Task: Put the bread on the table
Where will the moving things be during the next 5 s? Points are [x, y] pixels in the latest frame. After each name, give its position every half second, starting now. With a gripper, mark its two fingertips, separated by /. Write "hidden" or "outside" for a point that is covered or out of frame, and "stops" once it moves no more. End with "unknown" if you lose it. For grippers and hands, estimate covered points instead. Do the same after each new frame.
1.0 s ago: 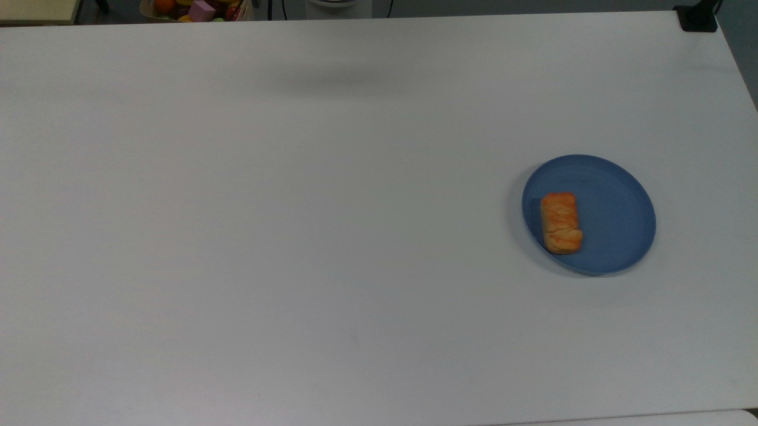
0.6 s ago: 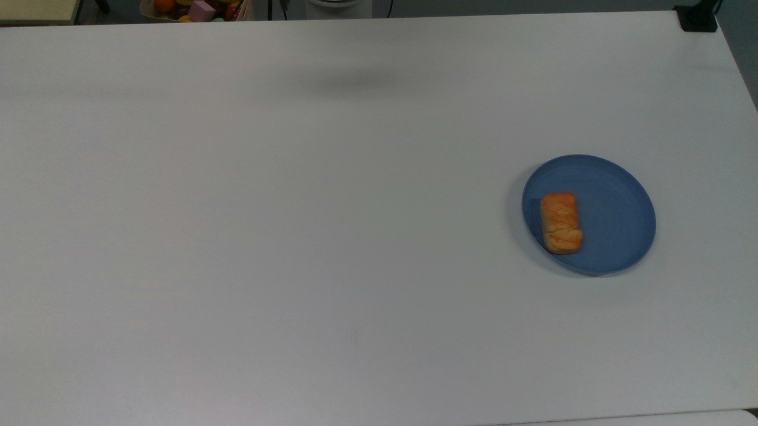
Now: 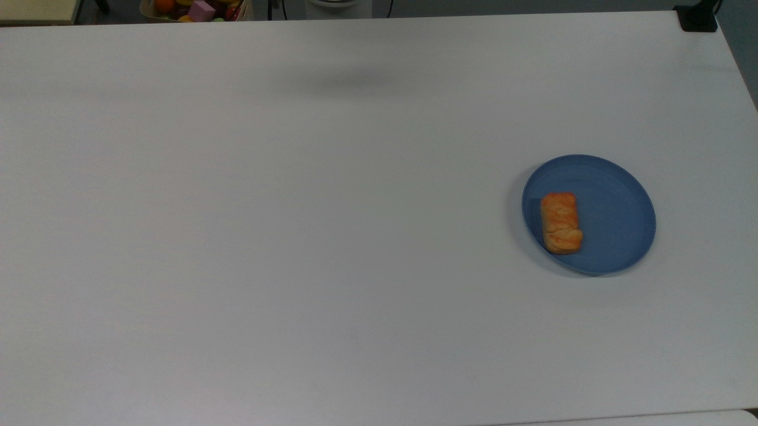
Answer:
golden bread pastry: [561, 224] [561, 224] [561, 224] [561, 224] [561, 224] [562, 224] [563, 225] [571, 224] [571, 211] [454, 197] [321, 212]
gripper: outside/[275, 6] [217, 18]/[278, 28] [342, 110]/[403, 109] [484, 158]/[547, 153] [539, 186]/[594, 184] [549, 208]/[600, 208] [549, 220]/[584, 220] [568, 220]/[575, 220] [575, 206]/[581, 205] [451, 190]/[458, 191] [318, 205]/[323, 206]

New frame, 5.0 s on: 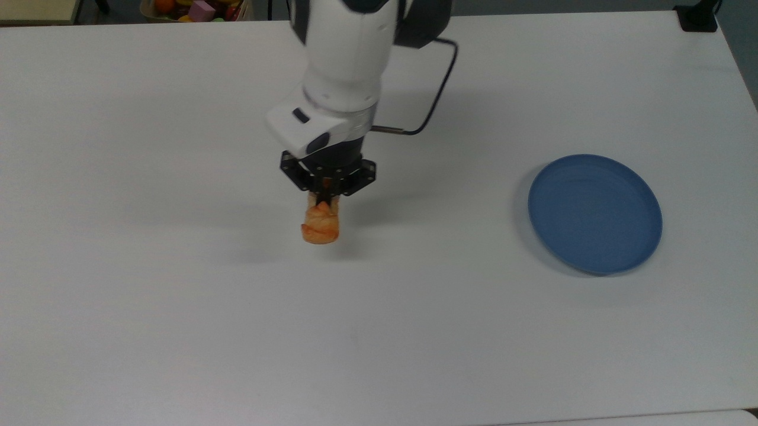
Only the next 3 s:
golden bread pastry: [321, 211] [321, 224] [315, 228] [304, 226] stops
gripper: [322, 205]/[328, 206] [321, 222]/[326, 223] [310, 223]/[339, 225] [295, 220]/[345, 223] [292, 220]/[343, 224] [257, 191]/[313, 199] [199, 70]/[260, 81]

